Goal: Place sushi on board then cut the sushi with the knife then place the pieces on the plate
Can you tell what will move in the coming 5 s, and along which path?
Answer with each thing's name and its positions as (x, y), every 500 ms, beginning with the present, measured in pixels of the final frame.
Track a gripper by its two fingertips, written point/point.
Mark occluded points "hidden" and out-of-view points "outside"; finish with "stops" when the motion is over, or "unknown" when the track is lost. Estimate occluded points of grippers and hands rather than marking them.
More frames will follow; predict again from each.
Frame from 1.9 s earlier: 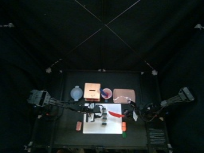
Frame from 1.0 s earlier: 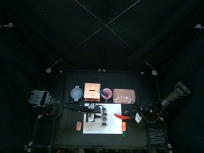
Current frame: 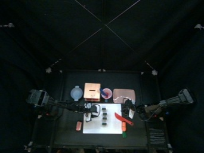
dark green sushi piece: (104, 110) (104, 110) (104, 110) (104, 110) (104, 110) (104, 109) (108, 105) (113, 99) (116, 96) stops
left gripper: (98, 116)/(98, 112) (95, 114)/(95, 110) (94, 113)/(93, 109) (93, 112)/(92, 108) stops
right gripper: (121, 111)/(123, 106) (113, 110)/(115, 105) (107, 110)/(109, 104) (104, 110)/(106, 105) (103, 111)/(105, 106) (103, 110)/(105, 107) (107, 106)/(108, 103) (113, 100)/(114, 97) (115, 98)/(117, 94) (115, 97)/(118, 93) (112, 105)/(115, 100)

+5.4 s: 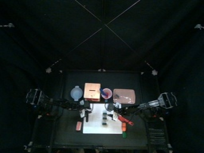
dark green sushi piece: (105, 114) (105, 114) (105, 114) (107, 110) (113, 105) (119, 101) (124, 97) stops
right gripper: (107, 115)/(109, 110) (105, 116)/(106, 111) (104, 116)/(105, 112) (107, 111)/(108, 108) (112, 106)/(114, 104) (118, 102)/(120, 99) (121, 98)/(125, 95) (113, 109)/(115, 105) (106, 118)/(107, 113) (105, 120)/(105, 116) (105, 119)/(105, 116)

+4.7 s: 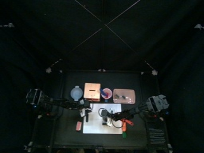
dark green sushi piece: (105, 119) (108, 115) (121, 102) (129, 98) hidden hidden hidden (130, 98) (130, 98) hidden hidden
dark green sushi piece: (104, 124) (104, 124) (104, 124) (104, 124) (104, 124) (104, 124) (104, 124) (104, 124) (106, 120) (120, 96) (123, 94)
right gripper: (104, 120)/(105, 117) (107, 117)/(108, 114) (120, 103)/(122, 100) (127, 99)/(130, 96) (121, 101)/(124, 97) (116, 107)/(118, 102) (110, 117)/(111, 112) (104, 127)/(105, 122) (105, 122)/(106, 119) (119, 97)/(120, 95) (121, 95)/(124, 93)

